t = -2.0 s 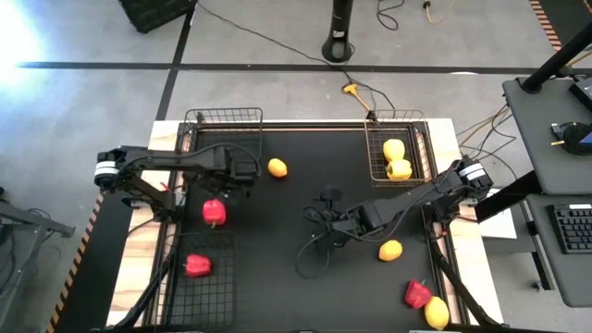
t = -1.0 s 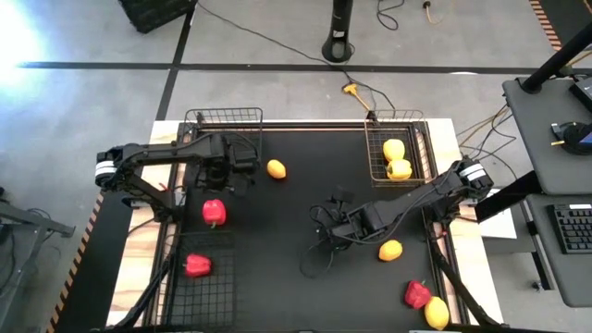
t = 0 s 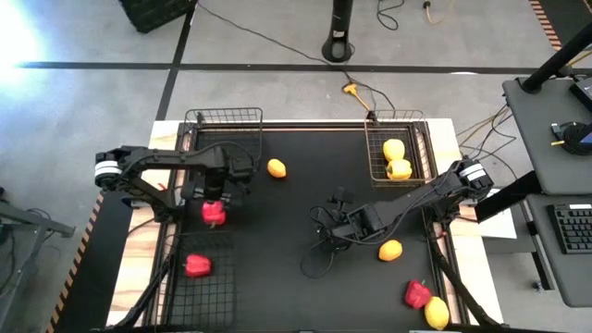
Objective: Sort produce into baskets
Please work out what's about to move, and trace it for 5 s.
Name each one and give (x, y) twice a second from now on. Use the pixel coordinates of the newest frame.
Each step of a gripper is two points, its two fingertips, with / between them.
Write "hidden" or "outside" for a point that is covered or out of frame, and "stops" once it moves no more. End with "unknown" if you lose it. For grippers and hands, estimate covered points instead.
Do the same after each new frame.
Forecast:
red bell pepper: (214, 212) (209, 214) (206, 215) (205, 218) (203, 216) (207, 207) (228, 219) (215, 267) (209, 290) hidden hidden
left gripper: (228, 210)/(194, 205) (222, 213)/(194, 209) (219, 216)/(194, 212) (217, 218)/(193, 213) (215, 217)/(192, 211) (219, 209)/(197, 202) (238, 216)/(217, 217) (222, 262)/(206, 275) (218, 286)/(200, 297) (207, 294)/(189, 306) (204, 296)/(184, 310)

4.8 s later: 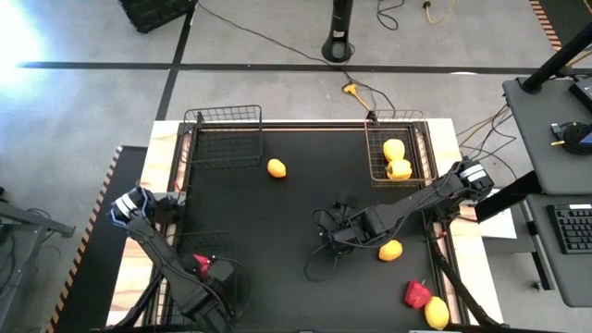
red bell pepper: (417, 294) (417, 294) (417, 294) (417, 294) (417, 294) hidden hidden hidden hidden hidden (328, 231)
left gripper: (203, 297)/(185, 309) (206, 294)/(182, 312) (237, 283)/(218, 304) (268, 271)/(254, 297) (314, 253)/(309, 284) (333, 236)/(331, 267) (329, 236)/(329, 268) (326, 236)/(327, 268) (321, 239)/(321, 271) (313, 245)/(311, 276) (301, 250)/(297, 282)
right gripper: (329, 228)/(337, 253) (329, 228)/(337, 253) (348, 245)/(360, 268) (366, 262)/(383, 283) (388, 280)/(410, 300) (401, 288)/(426, 304) (402, 288)/(425, 304) (404, 288)/(424, 304) (399, 290)/(416, 305) (378, 277)/(394, 293) (324, 221)/(332, 242)

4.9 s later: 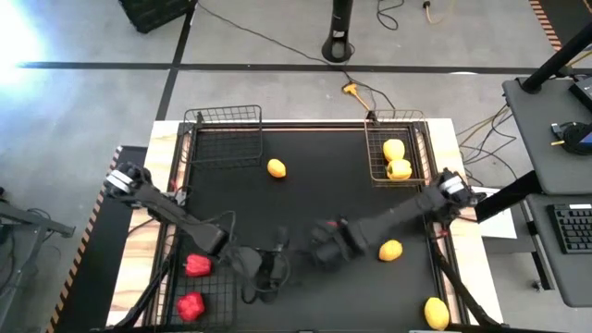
red bell pepper: (331, 233) (314, 222) (298, 210) (302, 212) hidden hidden hidden hidden hidden (299, 201) (297, 201)
left gripper: (306, 253)/(302, 284) (283, 241)/(277, 272) (259, 229)/(252, 260) (271, 224)/(264, 255) (278, 218)/(276, 248) (275, 211)/(278, 238) (272, 206)/(277, 231) stops
right gripper: (327, 224)/(336, 244) (312, 211)/(318, 233) (297, 199)/(301, 221) (301, 201)/(305, 223) (305, 200)/(309, 222) (302, 194)/(306, 216) (300, 191)/(304, 213) (299, 190)/(303, 213) (299, 189)/(303, 214) (299, 188)/(302, 216) (303, 186)/(308, 214)

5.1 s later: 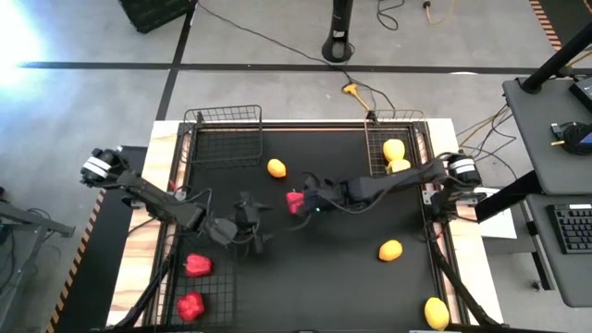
red bell pepper: (297, 202) (295, 202) (296, 203) (299, 204) (296, 200) (281, 170) hidden (227, 117) (219, 123) (214, 127) (212, 125)
left gripper: (273, 208)/(275, 234) (281, 200)/(291, 223) (286, 196)/(304, 216) (289, 197)/(307, 213) (288, 193)/(304, 208) (274, 162)/(287, 179) (244, 118)/(254, 137) (217, 112)/(235, 125) (209, 120)/(229, 128) (204, 126)/(224, 131) (202, 124)/(222, 128)
right gripper: (304, 186)/(309, 214) (334, 214)/(344, 241) (357, 235)/(370, 260) (364, 241)/(379, 265) (366, 244)/(382, 267) (368, 249)/(384, 272) (369, 256)/(388, 278) (374, 259)/(393, 280) (370, 256)/(389, 277) (364, 248)/(381, 271) (356, 237)/(370, 261)

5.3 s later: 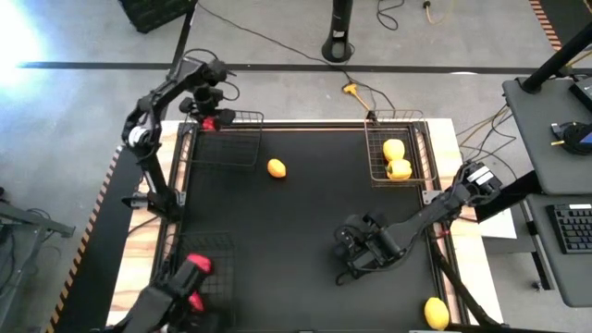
red bell pepper: (209, 120) (208, 182) (194, 248) (205, 277) stops
left gripper: (199, 118)/(219, 123) (206, 173)/(209, 190) (200, 238)/(189, 258) (212, 269)/(198, 287) (218, 272)/(201, 291) (231, 244)/(214, 270) (266, 184)/(260, 212) (281, 155)/(280, 181) (272, 146)/(273, 169) (262, 131)/(266, 150) (252, 116)/(259, 131)
right gripper: (352, 232)/(365, 257) (357, 242)/(372, 266) (360, 249)/(376, 272) (355, 244)/(370, 268) (352, 242)/(368, 266) (354, 239)/(370, 263) stops

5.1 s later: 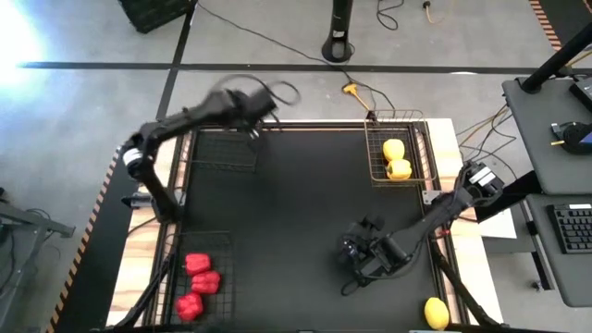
small orange fruit: hidden (223, 131) (222, 138) (221, 137) (214, 137) (205, 134) stops
left gripper: (250, 113)/(258, 127) (215, 127)/(231, 132) (214, 133)/(230, 138) (211, 132)/(231, 137) (205, 125)/(229, 133) (216, 131)/(231, 148) (244, 166)/(246, 190) (258, 197)/(265, 217) (249, 199)/(257, 220) (239, 201)/(249, 223) (229, 203)/(240, 226)
right gripper: (357, 240)/(373, 264) (354, 244)/(370, 268) (353, 246)/(368, 270) (352, 247)/(367, 271) (356, 247)/(371, 271) (371, 245)/(384, 269) (384, 243)/(396, 264) (386, 243)/(395, 261) (346, 217)/(352, 235) (306, 190)/(309, 208) (265, 164)/(265, 182)

